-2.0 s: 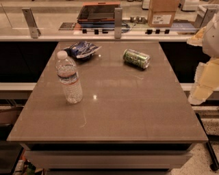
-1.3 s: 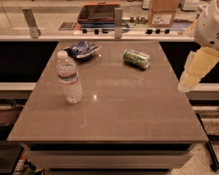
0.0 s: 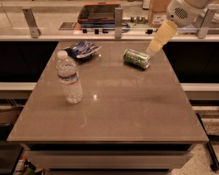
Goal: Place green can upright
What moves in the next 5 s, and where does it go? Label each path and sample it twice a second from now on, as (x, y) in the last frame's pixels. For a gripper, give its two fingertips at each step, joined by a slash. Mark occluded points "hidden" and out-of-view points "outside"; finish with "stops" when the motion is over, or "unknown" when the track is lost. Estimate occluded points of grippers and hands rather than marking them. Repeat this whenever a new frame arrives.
robot gripper: (150, 54)/(169, 20) (142, 54)/(161, 24) (136, 58)/(154, 29) (132, 61)/(150, 35) (127, 62)/(146, 38) (124, 61)/(144, 40) (124, 62)/(144, 41) (126, 62)/(145, 45) (130, 61)/(141, 52) (130, 60)/(140, 51) (129, 59)/(139, 51)

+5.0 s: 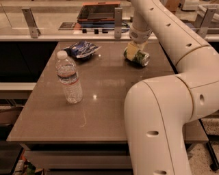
green can: (137, 56) (137, 56) (139, 54) (142, 50) (145, 44) (144, 38) (142, 32) (138, 32) (139, 35) (139, 39) (140, 43)
robot gripper: (129, 59)/(139, 51) (129, 59)/(139, 50) (131, 57)/(140, 49) (134, 53)/(142, 45) (136, 47)/(143, 39) (135, 41)/(142, 33) (134, 36)/(140, 28) (131, 36)/(136, 27) (132, 39)/(137, 30) (133, 42)/(137, 33) (134, 45)/(138, 37)

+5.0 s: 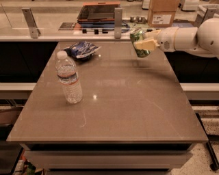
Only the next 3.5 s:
green can: (140, 43) (140, 44) (138, 45) (137, 45) stops
robot gripper: (134, 45)/(138, 37) (134, 46)/(138, 38) (133, 47)/(137, 39) (132, 48)/(136, 40) (132, 49)/(135, 41) (132, 50)/(136, 41) (131, 50)/(135, 42) (130, 51)/(134, 42)

